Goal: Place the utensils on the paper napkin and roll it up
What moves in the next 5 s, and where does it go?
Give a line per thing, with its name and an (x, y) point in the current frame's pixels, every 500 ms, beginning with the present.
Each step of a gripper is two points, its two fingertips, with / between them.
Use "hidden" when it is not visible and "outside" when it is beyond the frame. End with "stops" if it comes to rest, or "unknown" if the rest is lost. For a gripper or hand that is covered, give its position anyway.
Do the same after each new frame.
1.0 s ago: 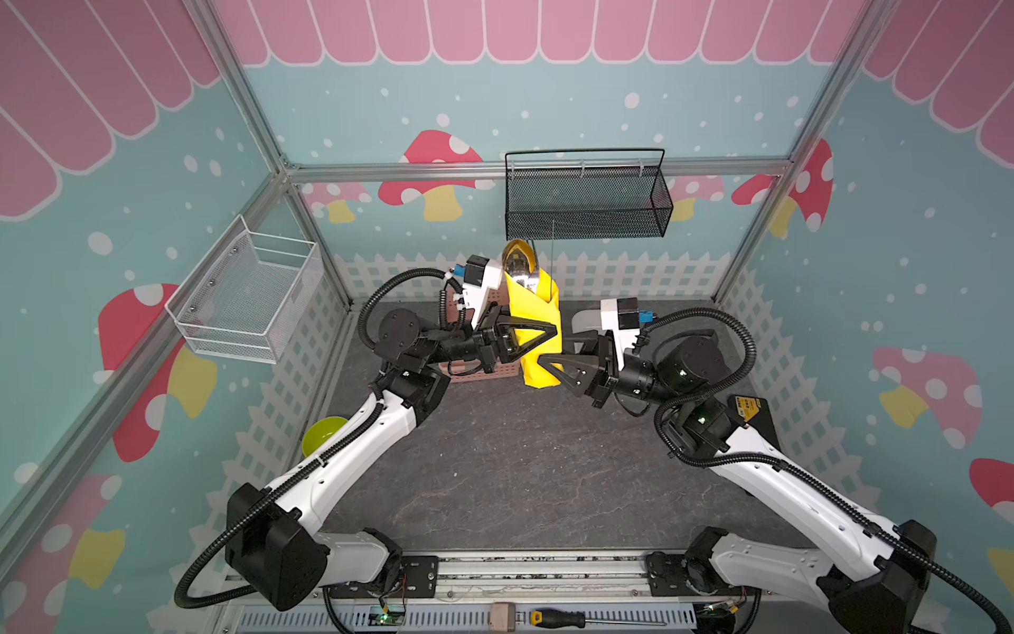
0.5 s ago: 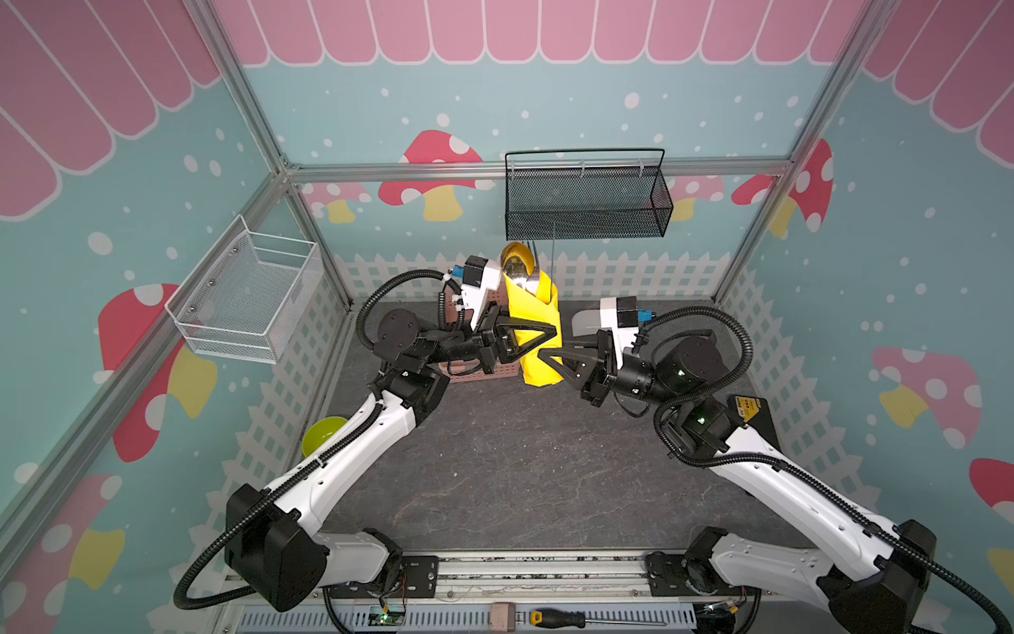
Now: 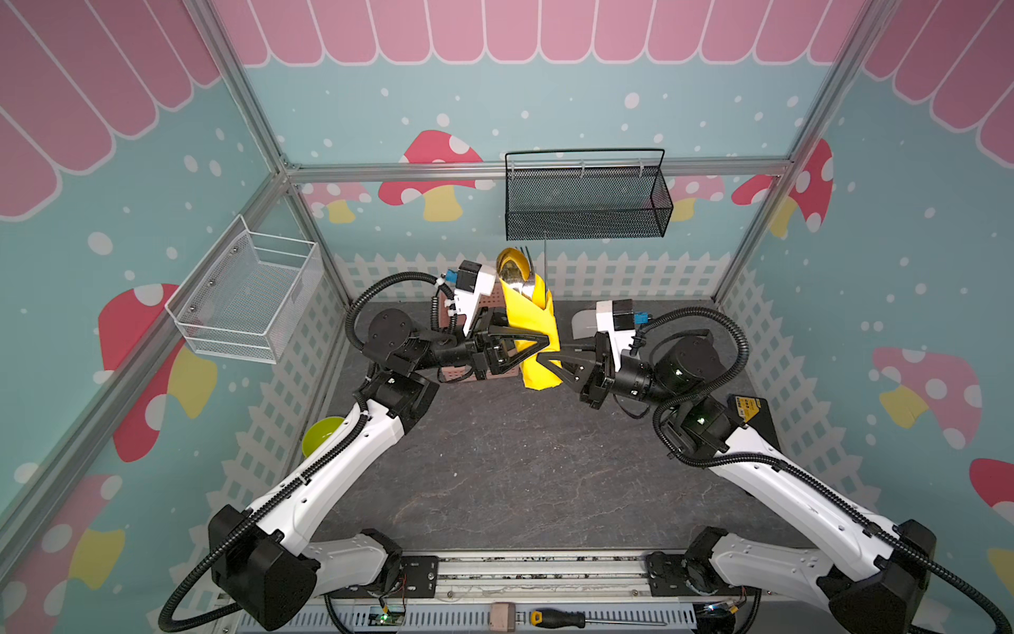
yellow napkin roll with utensils: (531, 323) (531, 322) (531, 323) (531, 323) (513, 315) (495, 306) (481, 308) (478, 319) (486, 330) (492, 335) (492, 336)
left gripper: (550, 338)/(548, 344) (548, 341)/(547, 347) (548, 338)/(547, 344) (548, 334)/(547, 341) (529, 323)/(528, 328) (510, 311)/(508, 316) (493, 310)/(492, 315) (488, 319)/(487, 324) (497, 332)/(495, 337) (502, 339)/(499, 344) (502, 339)/(498, 345)
right gripper: (537, 355)/(537, 360) (537, 355)/(537, 360) (537, 355)/(537, 360) (537, 355)/(537, 360) (557, 342)/(553, 351) (577, 329)/(569, 341) (588, 325)/(578, 339) stops

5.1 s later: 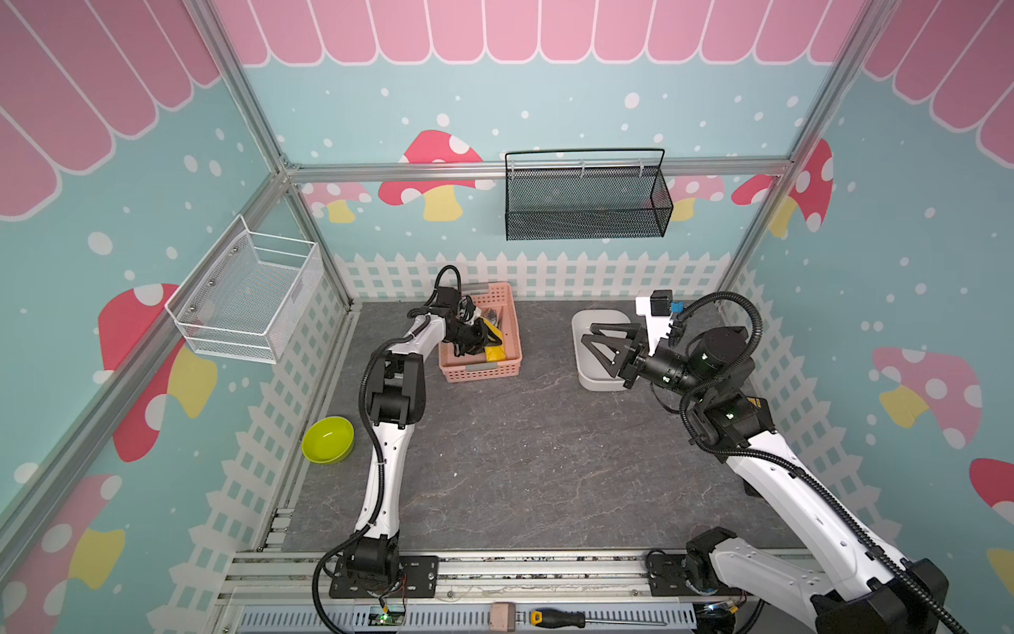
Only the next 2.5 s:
left gripper: (502, 339)/(497, 346) (498, 332)/(489, 340) (493, 327)/(485, 338) (479, 318)/(475, 331) (432, 365)/(428, 375) (425, 378)/(427, 393)
right gripper: (591, 327)/(581, 339) (591, 327)/(581, 339) (596, 324)/(584, 339) (612, 323)/(615, 343) (667, 363)/(661, 381) (674, 376)/(666, 394)

